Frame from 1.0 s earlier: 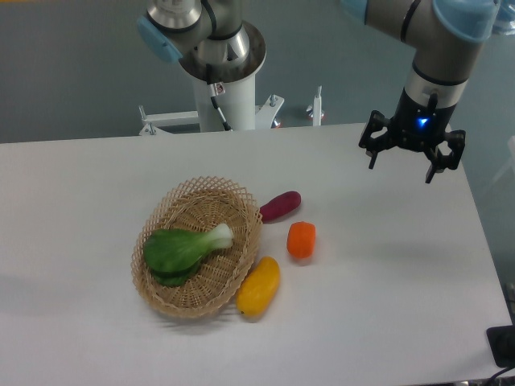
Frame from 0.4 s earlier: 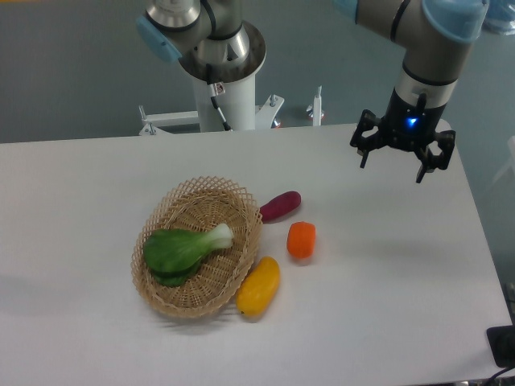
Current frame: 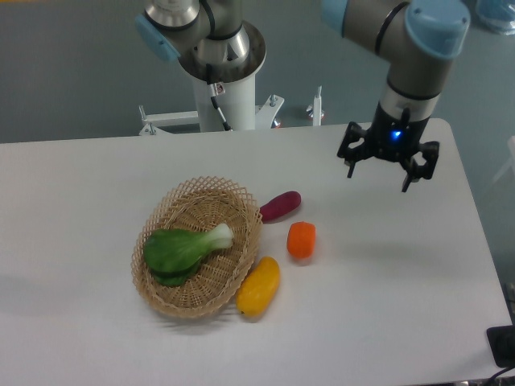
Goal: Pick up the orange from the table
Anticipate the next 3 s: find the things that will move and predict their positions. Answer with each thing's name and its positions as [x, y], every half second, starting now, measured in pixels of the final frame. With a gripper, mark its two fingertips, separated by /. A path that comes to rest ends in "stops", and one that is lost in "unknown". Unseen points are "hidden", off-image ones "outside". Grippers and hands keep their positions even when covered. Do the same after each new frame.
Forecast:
orange fruit: [301, 240] [301, 240] [301, 240] [301, 240] [326, 235] [357, 227] [389, 220]
gripper: [408, 184]/[358, 172] [341, 200]/[299, 185] [332, 231]/[291, 219] [326, 239]/[286, 228] [320, 239]/[293, 232] [340, 238]/[312, 231] [407, 220]/[373, 212]

